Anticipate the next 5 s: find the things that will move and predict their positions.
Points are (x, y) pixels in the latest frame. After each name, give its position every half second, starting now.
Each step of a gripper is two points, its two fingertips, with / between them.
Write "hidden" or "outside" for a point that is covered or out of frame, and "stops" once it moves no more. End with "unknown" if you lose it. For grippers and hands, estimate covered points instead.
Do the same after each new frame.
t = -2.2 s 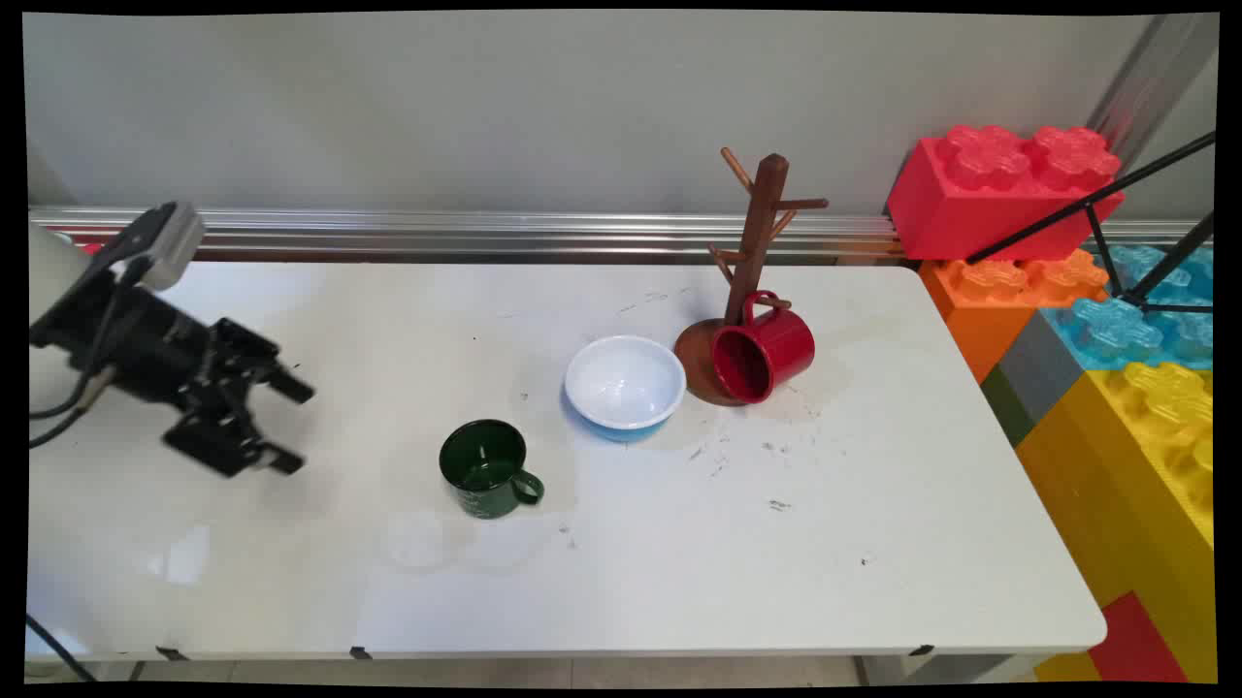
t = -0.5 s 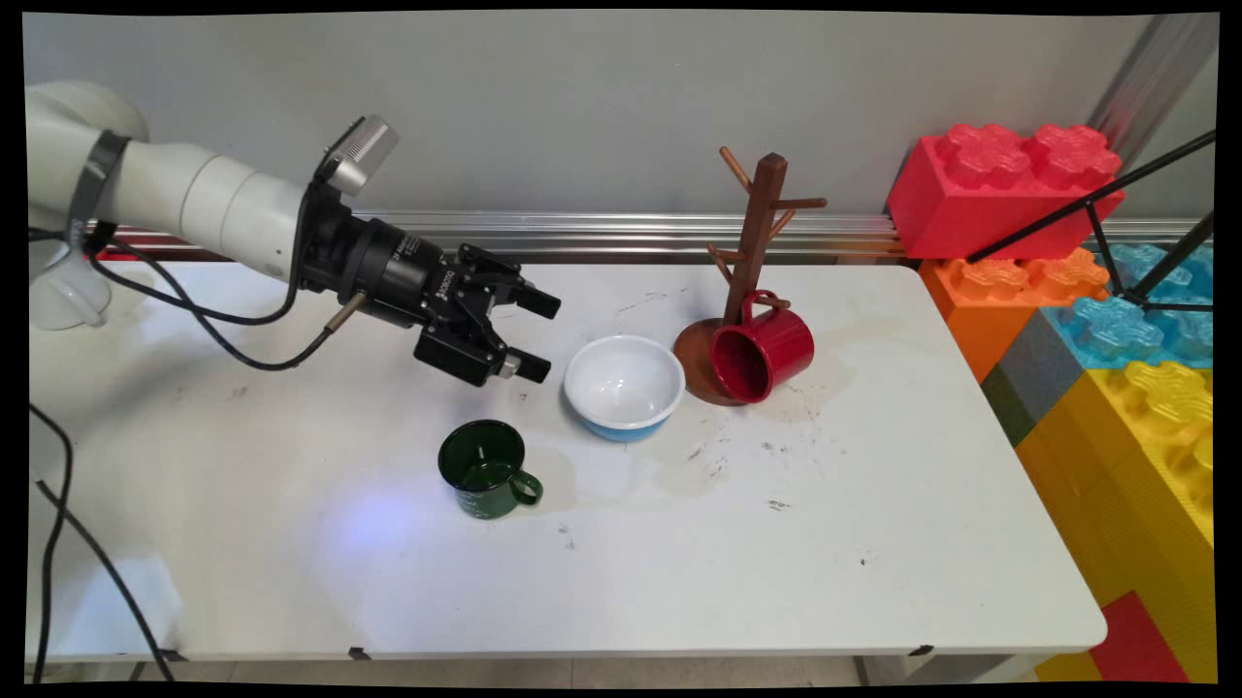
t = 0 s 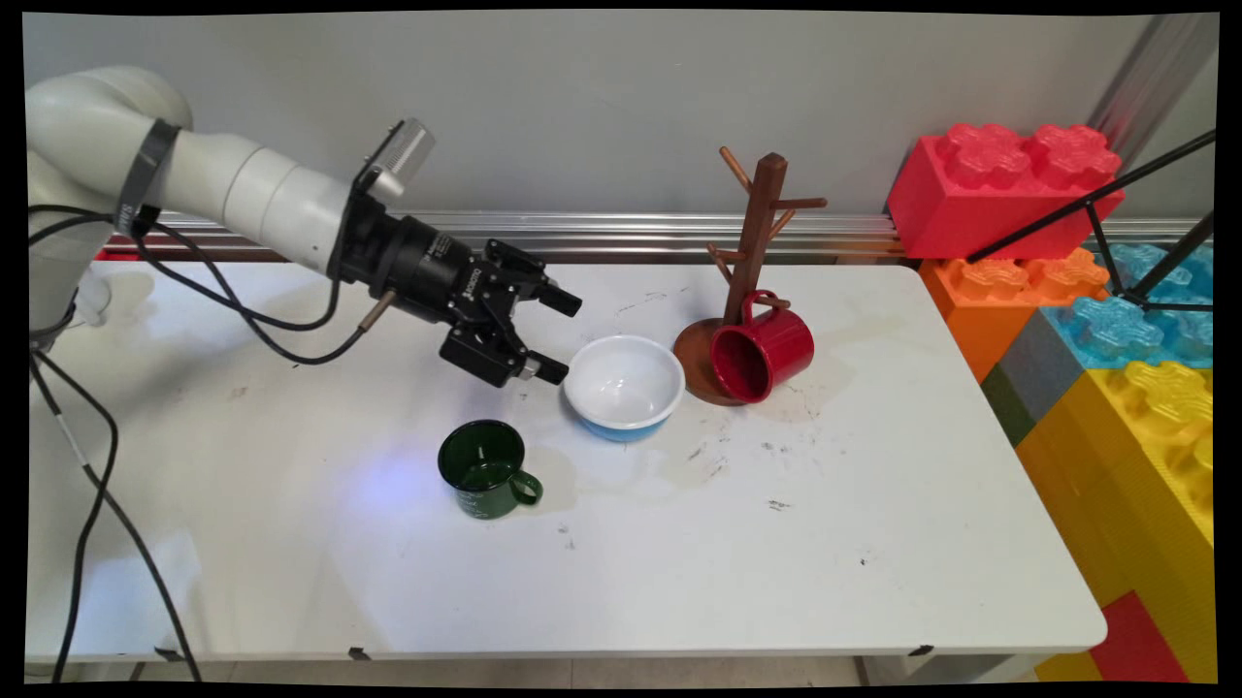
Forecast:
black two-finger gripper: (565, 376)/(578, 308) (581, 367)/(587, 299) (611, 362)/(605, 296) (658, 368)/(639, 309) (716, 377)/(691, 332) (747, 386)/(721, 349) (765, 392)/(737, 359) (791, 386)/(757, 357) (808, 379)/(770, 350) (823, 368)/(782, 343) (826, 365)/(786, 340)

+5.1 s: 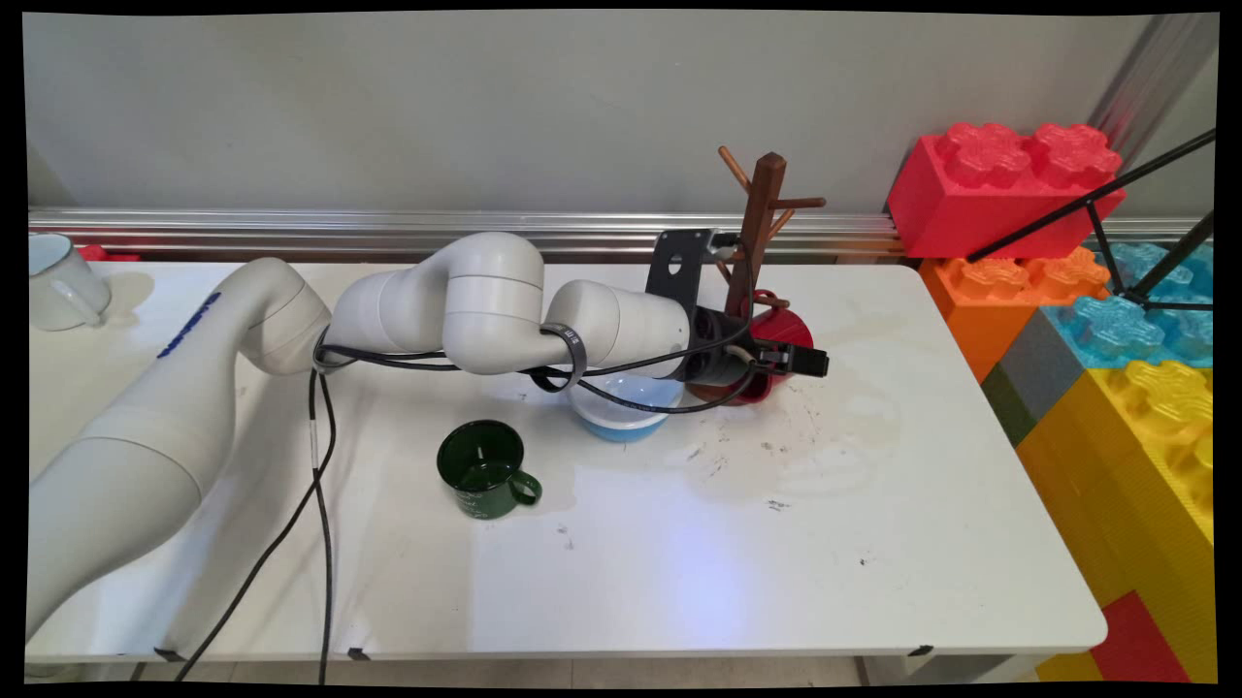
red mug: (765, 353) (773, 345) (782, 343) (804, 349) (822, 355) (829, 358) (821, 356) (800, 367) (776, 388) (764, 405) (753, 421)
black two-finger gripper: (827, 364)/(786, 339) (808, 356)/(792, 344) (806, 354)/(798, 346) (827, 359)/(820, 351) (843, 368)/(835, 360) (848, 378)/(838, 367) (836, 383)/(828, 370) (811, 399)/(804, 385) (783, 425)/(778, 408) (772, 444)/(766, 426) (761, 463)/(755, 444)

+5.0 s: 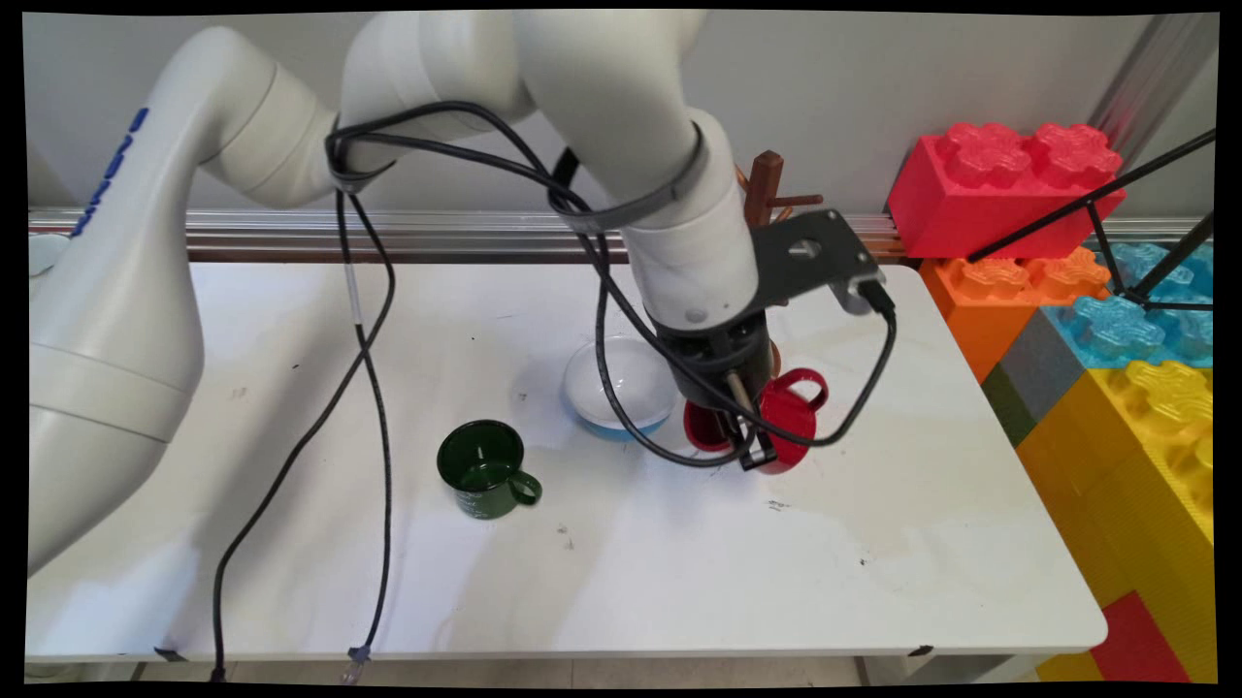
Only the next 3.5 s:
red mug: (753, 421) (726, 448) (707, 458) (686, 467) (671, 477) (659, 487) (649, 495) (656, 500)
black two-finger gripper: (761, 463)/(755, 444) (739, 493)/(733, 471) (729, 506)/(721, 485) (713, 515)/(706, 494) (695, 526)/(689, 505) (680, 534)/(674, 513) (669, 543)/(661, 518) (681, 556)/(654, 504)

